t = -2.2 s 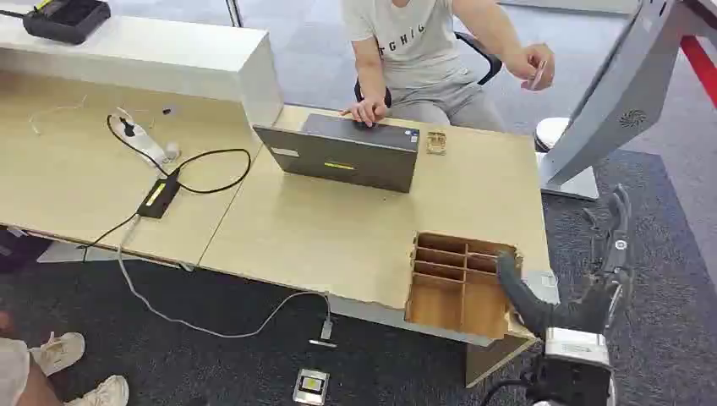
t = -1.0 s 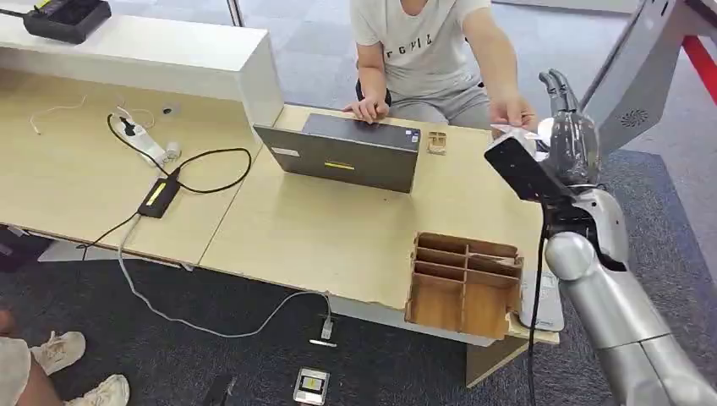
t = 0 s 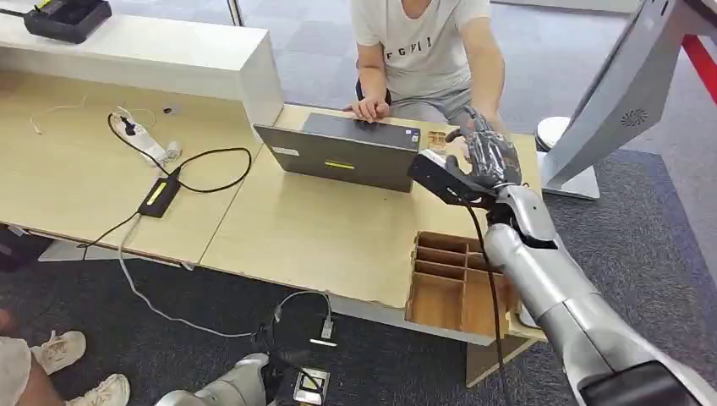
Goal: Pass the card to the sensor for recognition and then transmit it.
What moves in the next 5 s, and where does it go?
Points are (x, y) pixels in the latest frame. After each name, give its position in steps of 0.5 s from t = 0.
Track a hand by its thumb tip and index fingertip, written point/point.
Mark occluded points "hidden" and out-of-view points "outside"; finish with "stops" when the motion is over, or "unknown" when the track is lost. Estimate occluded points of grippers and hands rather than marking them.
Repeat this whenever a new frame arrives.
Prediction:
white printed card: (464, 155) hidden (450, 162) (443, 165) (440, 164) (444, 164) (482, 174) (532, 186) (538, 181) (543, 185) (572, 234)
left robot hand: (311, 325)/(300, 312) (302, 335)/(288, 318) (285, 340)/(263, 328) (266, 348)/(248, 353) (260, 367)/(240, 365) (255, 368)/(232, 360) outside outside outside outside outside
right robot hand: (450, 159)/(448, 138) (467, 163)/(450, 120) (455, 174)/(448, 117) (446, 172)/(440, 114) (441, 172)/(437, 111) (442, 165)/(438, 127) (478, 175)/(473, 157) (527, 194)/(521, 182) (533, 190)/(527, 176) (536, 191)/(532, 176) (566, 238)/(561, 223)
human hand on the right: (463, 149)/(476, 156) (466, 151)/(479, 158) (453, 153)/(465, 161) (448, 157)/(461, 163) (443, 157)/(458, 163) (445, 157)/(457, 166) (467, 159)/(470, 171) (493, 160)/(490, 170) (489, 152)/(497, 159) (483, 149)/(492, 155) (485, 148)/(493, 155)

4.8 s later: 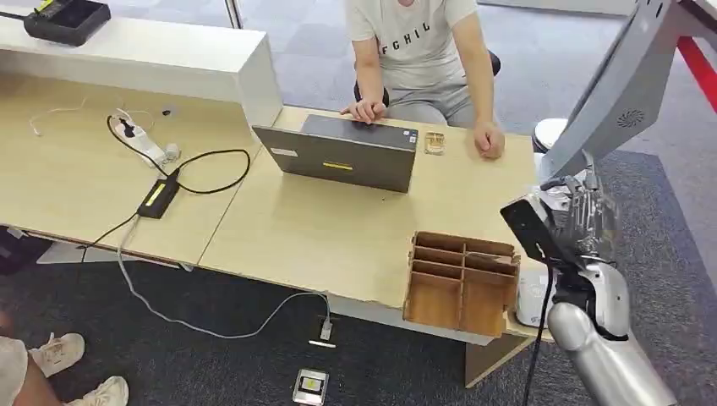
white printed card: (555, 199) (597, 277) (621, 305) (580, 305) (538, 298) (558, 304) (615, 290) (621, 294) (599, 314) (582, 328) (556, 327)
left robot hand: outside outside outside (57, 205)/(5, 175) (119, 169)/(30, 124) (138, 166)/(42, 113) (141, 171)/(44, 115) (134, 173)/(32, 115) (143, 168)/(46, 107) (155, 165)/(55, 98) (131, 154)/(4, 77)
right robot hand: (546, 203)/(541, 187) (594, 279)/(588, 265) (619, 307)/(612, 294) (578, 306)/(570, 293) (535, 300)/(525, 286) (556, 306)/(549, 291) (616, 295)/(607, 280) (623, 298)/(613, 283) (600, 316)/(590, 303) (580, 330)/(573, 315) (553, 328)/(545, 314)

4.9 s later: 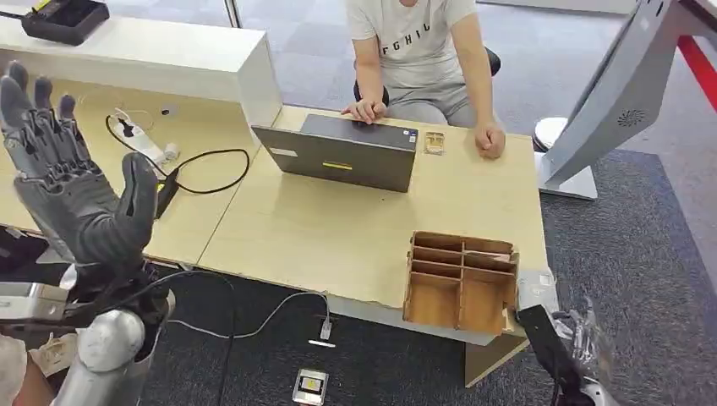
white printed card: (560, 327) (538, 324) (540, 325) (574, 323) (630, 286) (630, 206) (557, 144) (518, 146) (491, 161) (487, 169) (484, 146)
left robot hand: (134, 156)/(6, 80) (118, 147)/(0, 67) (116, 149)/(0, 70) (110, 156)/(0, 76) (107, 162)/(0, 83) (101, 153)/(0, 72) (113, 144)/(0, 61) (125, 137)/(4, 56) (136, 130)/(9, 52) (141, 129)/(19, 53) (142, 128)/(22, 53)
right robot hand: (558, 329)/(550, 315) (533, 324)/(525, 311) (536, 325)/(529, 311) (569, 324)/(562, 311) (629, 288)/(620, 270) (632, 210)/(616, 190) (561, 151)/(544, 131) (520, 152)/(507, 135) (490, 166)/(481, 151) (485, 177)/(477, 166) (490, 186)/(492, 136)

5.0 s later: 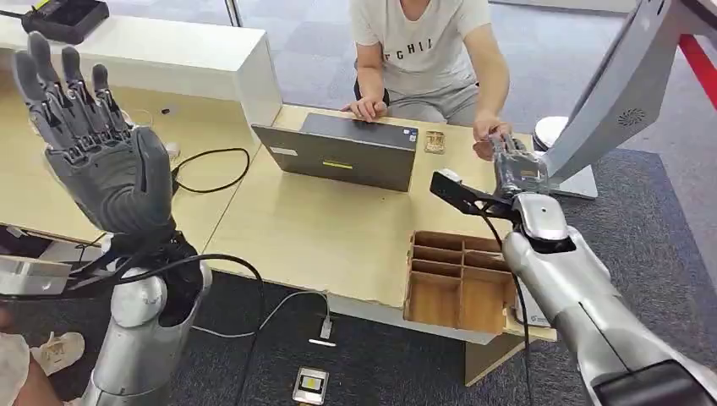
white printed card: (484, 146) (479, 119) (473, 145) (471, 146) (470, 147) (470, 147) (470, 147) (470, 147) (470, 147) (470, 147) hidden
thin beige card: (491, 259) (491, 259) hidden (491, 259) (491, 259) (491, 259) (488, 260) (486, 261) (496, 235) (513, 175) (500, 138)
left robot hand: (142, 128)/(22, 53) (142, 137)/(22, 65) (121, 156)/(0, 81) (107, 155)/(0, 82) (98, 152)/(0, 80) (96, 148)/(0, 73) (99, 147)/(0, 70) (102, 149)/(0, 71) (104, 150)/(0, 73) (103, 152)/(0, 76) (107, 142)/(0, 67)
right robot hand: (490, 186)/(492, 136) (476, 172)/(486, 103) (504, 238)/(510, 168) (515, 258)/(529, 191) (503, 272)/(513, 204) (486, 275)/(493, 215) (482, 271)/(482, 238) (482, 266)/(473, 255) (501, 238)/(489, 230) (527, 182)/(514, 175) (516, 145)/(503, 138)
human hand on the right: (479, 141)/(487, 153) (476, 116)/(485, 119) (464, 150)/(478, 154) (464, 153)/(477, 157) (464, 154)/(476, 158) (464, 154)/(476, 158) (464, 154)/(476, 158) (464, 154)/(476, 158) (463, 154)/(475, 157) (465, 154)/(476, 159) (464, 145)/(475, 151)

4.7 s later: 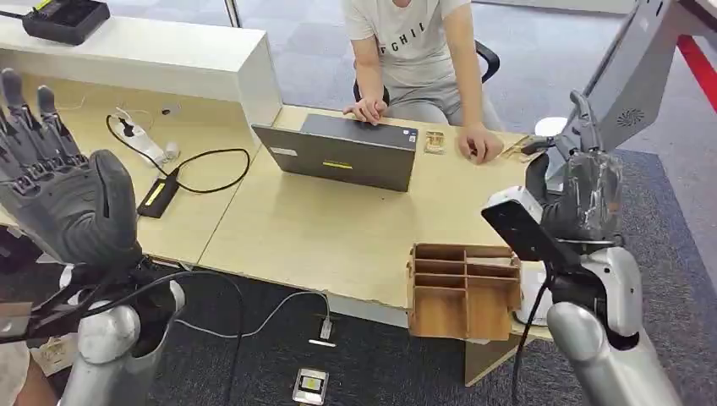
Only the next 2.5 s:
thin beige card: (520, 146) (487, 133) (466, 128) (466, 136) stops
left robot hand: (102, 153)/(0, 77) (111, 136)/(0, 61) (120, 124)/(0, 50) (129, 122)/(4, 49) stops
right robot hand: (537, 158)/(523, 149) (503, 136)/(490, 130) (477, 129)/(466, 126) (469, 144)/(460, 141) (466, 161)/(464, 136) (465, 176)/(473, 119)
human hand on the right: (466, 154)/(477, 160) (463, 139)/(474, 144) (456, 126)/(466, 134) (453, 125)/(463, 134) (461, 129)/(471, 136) (465, 127)/(473, 136)

